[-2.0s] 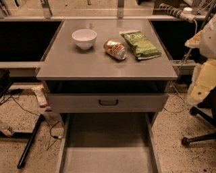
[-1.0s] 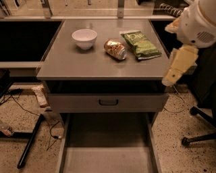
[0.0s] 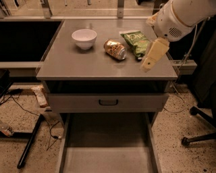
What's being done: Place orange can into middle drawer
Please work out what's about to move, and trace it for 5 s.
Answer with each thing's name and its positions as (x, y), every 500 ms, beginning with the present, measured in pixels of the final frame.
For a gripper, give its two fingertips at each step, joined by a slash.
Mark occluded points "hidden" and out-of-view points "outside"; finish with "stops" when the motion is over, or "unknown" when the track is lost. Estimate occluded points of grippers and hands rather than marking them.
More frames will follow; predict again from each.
green chip bag: (140, 45) (140, 45) (140, 45) (140, 45) (140, 45) (140, 45) (140, 45) (140, 45) (139, 45) (136, 46) (134, 46)
robot gripper: (143, 70)/(147, 22) (138, 67)/(143, 20) (126, 58)/(136, 18) (120, 55)/(132, 19) (116, 55)/(132, 25) (113, 55)/(129, 28) (110, 55)/(125, 32) (106, 58)/(121, 35) (105, 60)/(117, 37) (106, 59)/(115, 40) (108, 58)/(115, 42)

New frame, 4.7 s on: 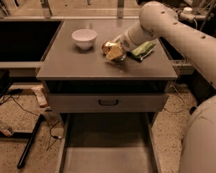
orange can: (114, 51) (114, 51) (113, 51) (113, 51) (114, 48) (120, 47) (134, 51) (142, 68) (142, 88) (137, 91) (132, 94)
robot gripper: (107, 58)/(114, 41) (109, 58)/(115, 43) (109, 58)/(115, 44) (109, 58)/(115, 44) (111, 56)/(117, 41) (118, 56)/(125, 40) (131, 61)/(140, 43) (139, 78)/(148, 60) (140, 98)/(149, 78) (136, 101)/(144, 82) (131, 104)/(138, 85)

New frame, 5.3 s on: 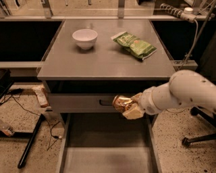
orange can: (126, 106) (122, 117) (124, 123) (123, 126) (123, 130) (123, 133) (121, 135) (118, 141) (116, 144) stops
robot gripper: (125, 116)/(131, 99) (121, 127)/(127, 110) (123, 133)/(128, 117) (122, 136)/(128, 120) (122, 138)/(127, 124) (121, 141)/(126, 127) (120, 143)/(125, 129) (117, 148)/(121, 134) (116, 151)/(119, 137) stops

